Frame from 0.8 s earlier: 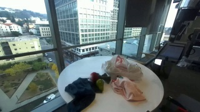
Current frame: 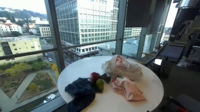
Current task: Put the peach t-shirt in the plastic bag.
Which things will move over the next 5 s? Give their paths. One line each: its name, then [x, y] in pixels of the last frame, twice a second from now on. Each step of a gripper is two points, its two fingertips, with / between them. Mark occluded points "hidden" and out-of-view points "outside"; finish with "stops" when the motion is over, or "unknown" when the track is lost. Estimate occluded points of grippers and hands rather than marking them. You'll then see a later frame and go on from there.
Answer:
peach t-shirt: [127, 89] [127, 89] [127, 89] [127, 89] [127, 89] [127, 89] [126, 88] [125, 88] [126, 87] [125, 83] [124, 76]
gripper: [177, 40]/[172, 41] [160, 56]/[155, 59] [138, 70]/[133, 74] [131, 81]/[127, 88] [133, 80]/[131, 88] [136, 87]/[132, 96] [132, 84]/[127, 91] [129, 87]/[126, 92] [130, 89]/[128, 92] [130, 83]/[130, 83] [130, 71]/[129, 72]

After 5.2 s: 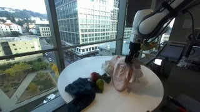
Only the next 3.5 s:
peach t-shirt: [124, 73] [131, 58] [129, 62] [127, 65] [127, 68] [126, 69] [124, 71] [124, 71]
purple and yellow toy: [129, 89] [128, 83] [123, 85] [127, 84] [124, 85] [126, 84] stops
gripper: [131, 65]/[130, 65] [136, 47]/[135, 47] [133, 50]/[132, 51] [129, 56]/[128, 56] [128, 62]/[127, 62] [124, 63]/[123, 64] [124, 67]/[124, 67] [126, 65]/[122, 66]

